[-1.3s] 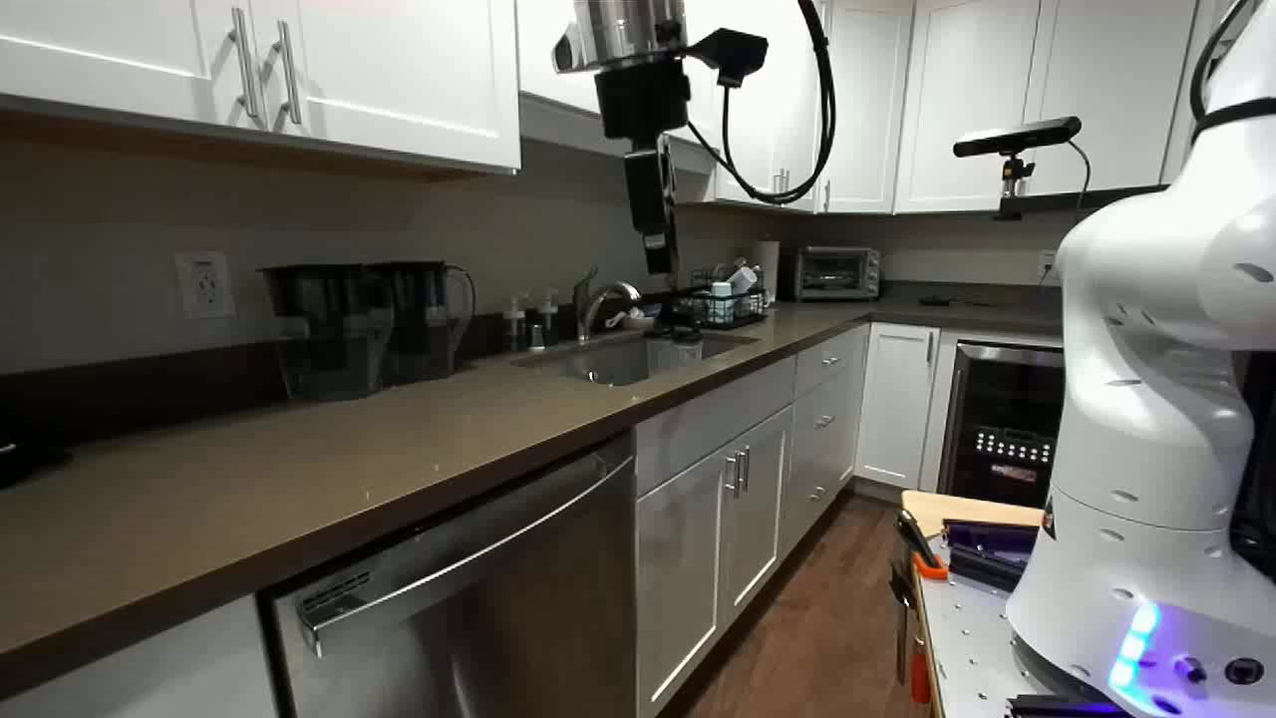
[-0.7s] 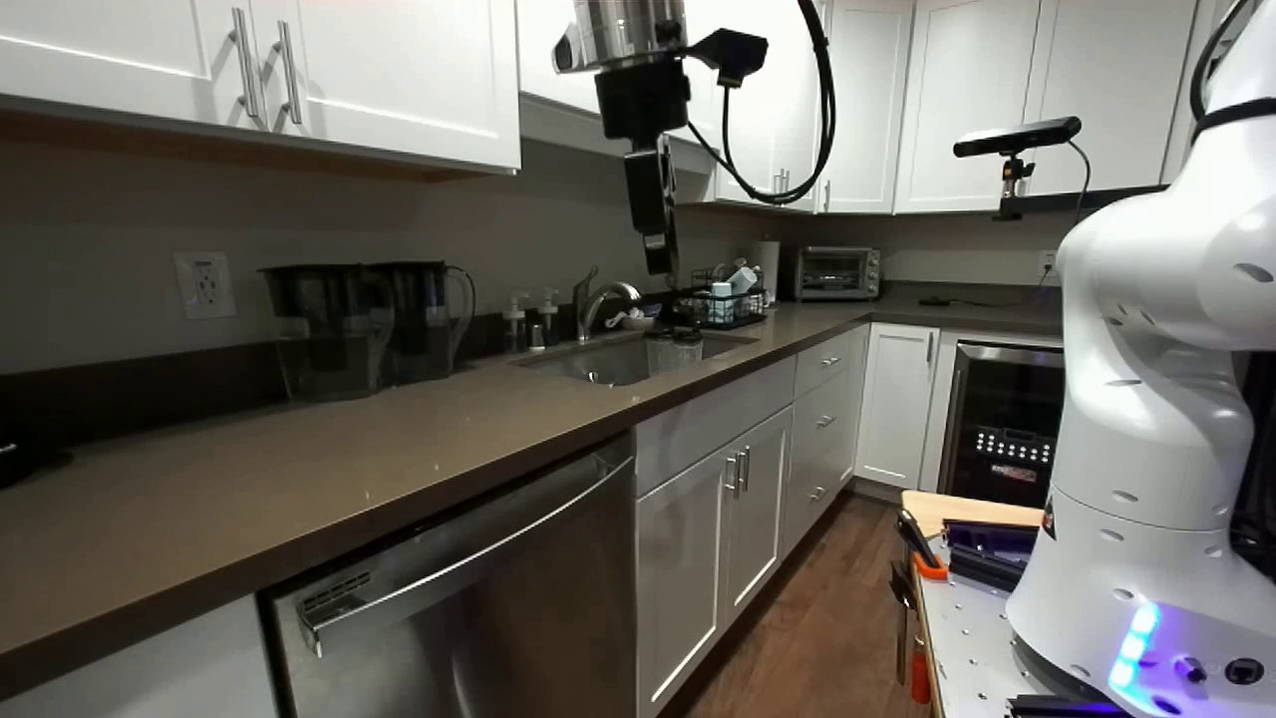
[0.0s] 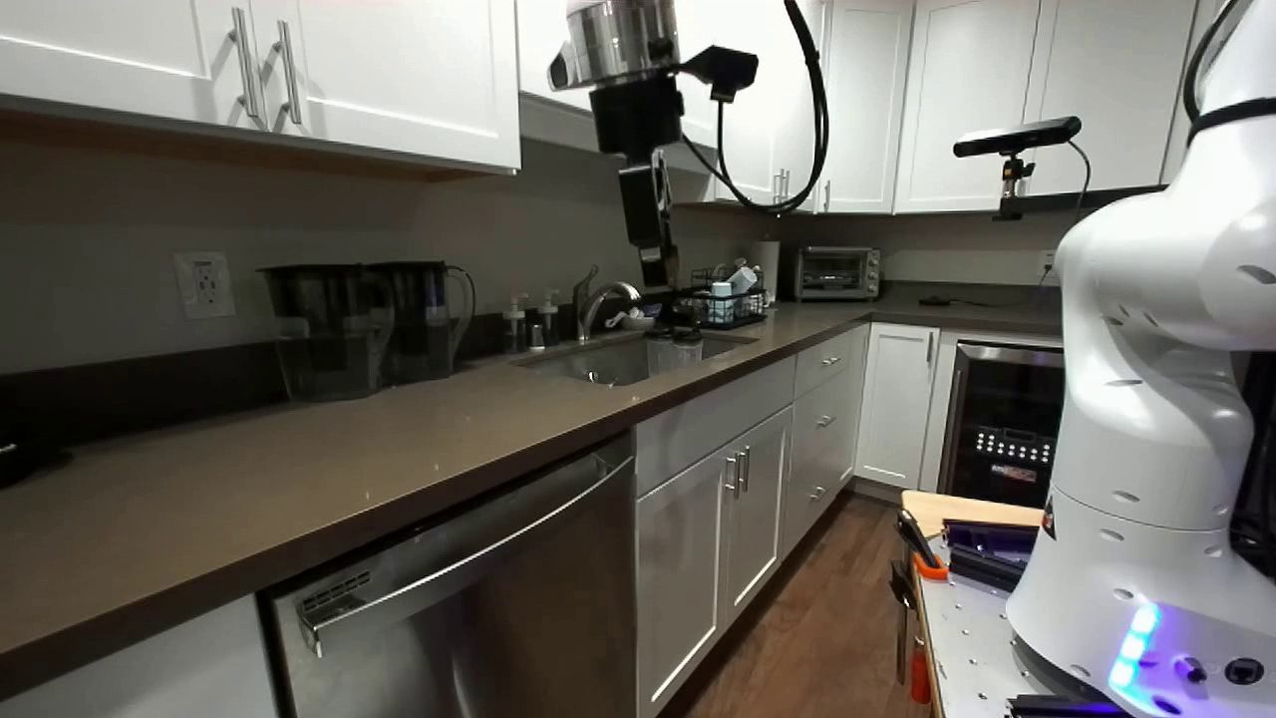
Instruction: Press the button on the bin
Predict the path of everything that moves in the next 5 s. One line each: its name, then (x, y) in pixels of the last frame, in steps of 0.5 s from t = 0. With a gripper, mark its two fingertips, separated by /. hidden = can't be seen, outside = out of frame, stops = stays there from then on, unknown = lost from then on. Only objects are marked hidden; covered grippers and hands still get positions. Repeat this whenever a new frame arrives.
gripper: (664, 258)/(657, 284) (609, 344)/(603, 375) (565, 463)/(562, 505) (564, 601)/(565, 658) (521, 673)/outside outside outside outside outside outside outside

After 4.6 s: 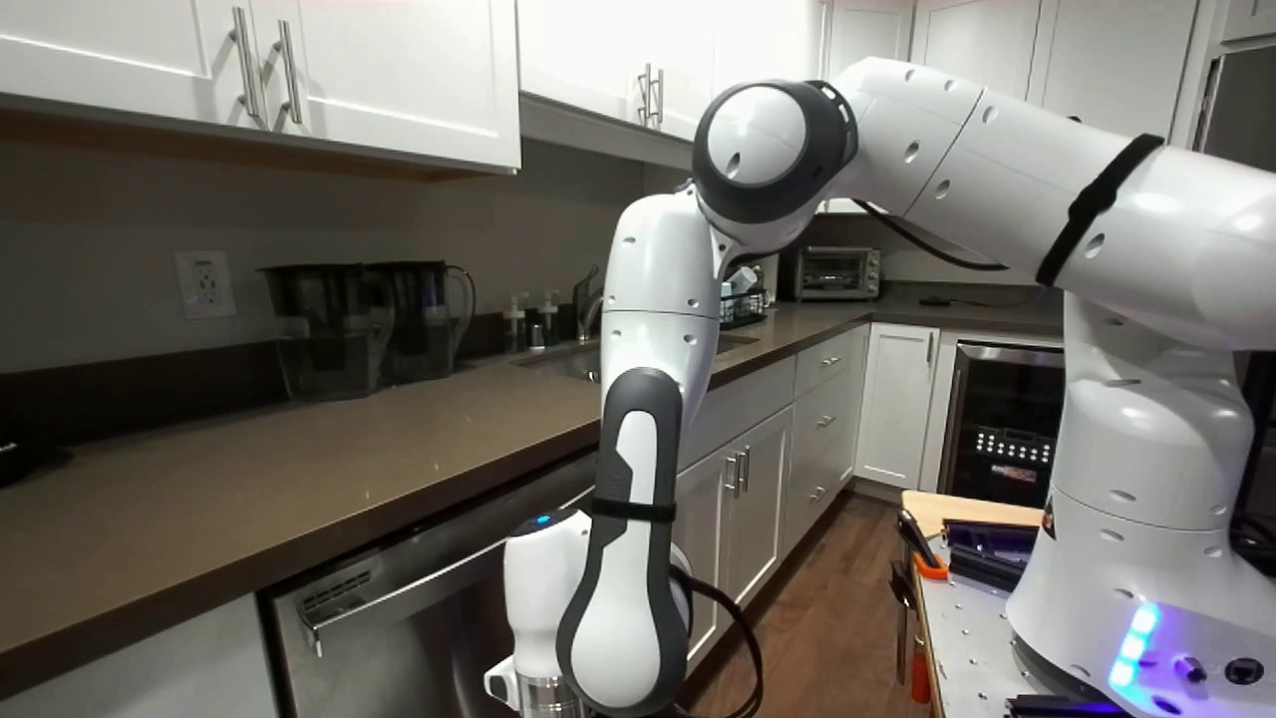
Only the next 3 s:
white bin lid: hidden hidden hidden (262, 705) (221, 710) stops

